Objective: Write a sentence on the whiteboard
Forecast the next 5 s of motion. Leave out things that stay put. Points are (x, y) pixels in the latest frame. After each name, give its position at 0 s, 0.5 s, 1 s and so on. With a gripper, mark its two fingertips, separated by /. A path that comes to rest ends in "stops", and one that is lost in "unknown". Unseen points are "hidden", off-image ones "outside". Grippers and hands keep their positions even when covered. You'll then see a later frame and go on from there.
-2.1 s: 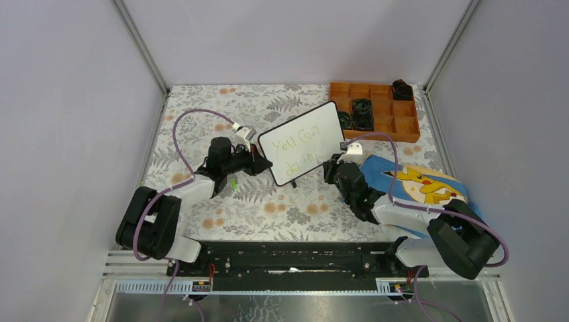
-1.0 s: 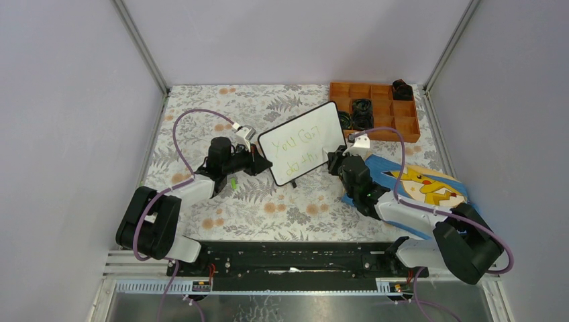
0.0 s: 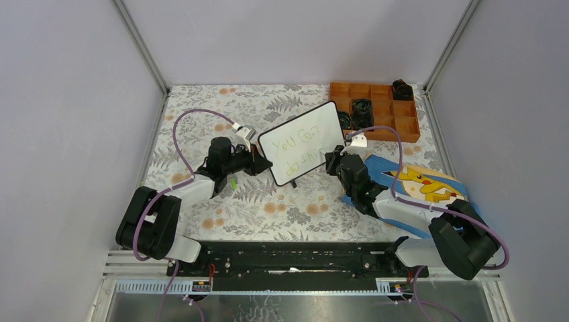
white marker pen: (325, 154) (327, 156) (328, 157) (329, 159) (327, 159) (335, 158) (345, 161) (341, 162) (339, 161) stops
robot's right gripper: (328, 154)/(329, 154) (328, 156)/(330, 156) (331, 158)/(333, 158) (331, 160)/(333, 160) (328, 161)/(330, 161) (337, 156)/(339, 156) (349, 161)/(351, 162) (344, 163)/(346, 163) (340, 163)/(342, 163) stops

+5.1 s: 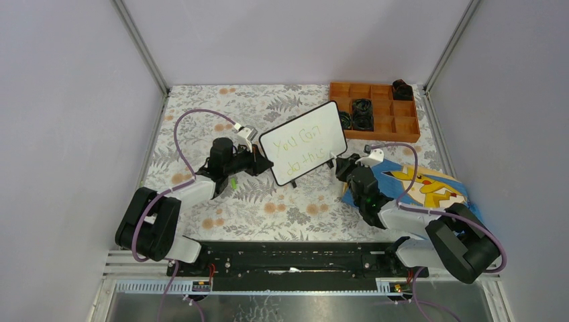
white marker pen: (336, 157) (334, 158) (334, 158) (334, 158) (335, 154) (339, 149) (346, 152) (349, 157) (342, 159) (335, 167) (329, 175)
robot's left gripper: (272, 162)/(272, 162) (272, 162)/(272, 162) (272, 162)/(273, 162) (272, 162)/(273, 162) (272, 162)/(272, 162) (273, 162)/(273, 162) (262, 173)/(269, 176) (247, 167)/(264, 171) (218, 162)/(241, 158) (214, 182)/(233, 169) (215, 185)/(237, 173)
robot's right gripper: (339, 158)/(341, 158) (337, 158)/(338, 158) (337, 158)/(339, 158) (337, 158)/(339, 158) (338, 158)/(340, 158) (343, 145)/(344, 146) (352, 153)/(354, 153) (353, 158)/(355, 158) (346, 160)/(347, 159) (322, 173)/(324, 172) (329, 176)/(331, 176)

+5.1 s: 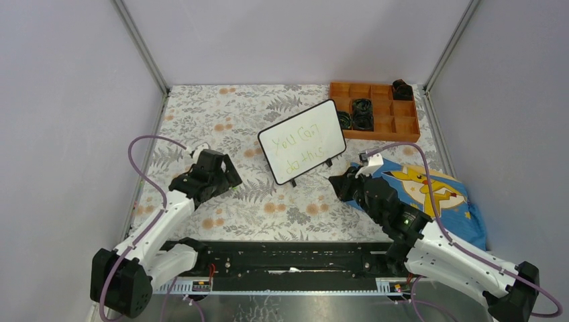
white marker pen: (327, 177) (331, 180) (331, 181) (330, 183) (331, 183) (333, 184) (334, 184) (336, 185) (339, 185) (339, 181) (327, 165)
green marker cap: (234, 184) hidden (234, 184) (234, 184) (234, 184) (234, 184) (234, 184) (235, 184) (236, 184) (236, 181) (237, 160)
robot's left gripper: (217, 190)/(238, 179) (224, 190)/(241, 182) (223, 188)/(239, 181) (225, 183)/(237, 178) (226, 182)/(237, 178) (228, 182)/(239, 179) (231, 183)/(241, 180) (232, 182)/(240, 180) (234, 182)/(238, 181) (234, 182)/(234, 182) (227, 170)/(227, 170)
robot's right gripper: (331, 177)/(333, 177) (334, 180)/(336, 179) (334, 181)/(336, 180) (334, 183)/(335, 183) (334, 182)/(336, 182) (336, 182)/(338, 182) (337, 184)/(339, 184) (340, 184)/(342, 183) stops

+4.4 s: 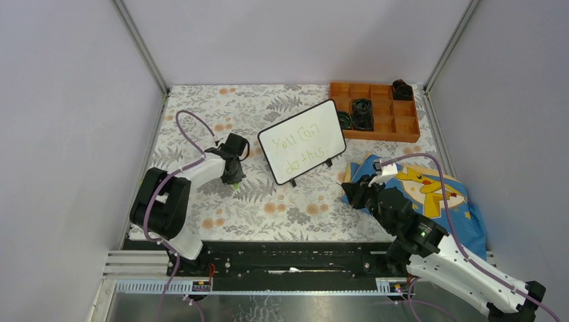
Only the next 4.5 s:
white marker pen: (340, 183) (329, 167) (317, 151) (298, 147) (315, 158) (298, 167) (277, 171) (265, 169) stops
green marker cap: (236, 184) (236, 163) (237, 142) (260, 126) (267, 141) (263, 138) (255, 130) (247, 129) (243, 131) (239, 133)
robot's left gripper: (235, 181)/(235, 181) (227, 176)/(227, 176) (237, 135)/(237, 135) (260, 121)/(260, 121) (268, 136)/(268, 136) (264, 136)/(264, 136) (253, 125)/(253, 125) (246, 125)/(246, 125) (241, 127)/(241, 127) (240, 130)/(240, 130)
robot's right gripper: (343, 184)/(345, 184) (342, 183)/(344, 182) (320, 150)/(322, 149) (300, 148)/(302, 147) (318, 161)/(321, 160) (299, 175)/(301, 174) (278, 177)/(280, 175) (266, 174)/(268, 172) stops

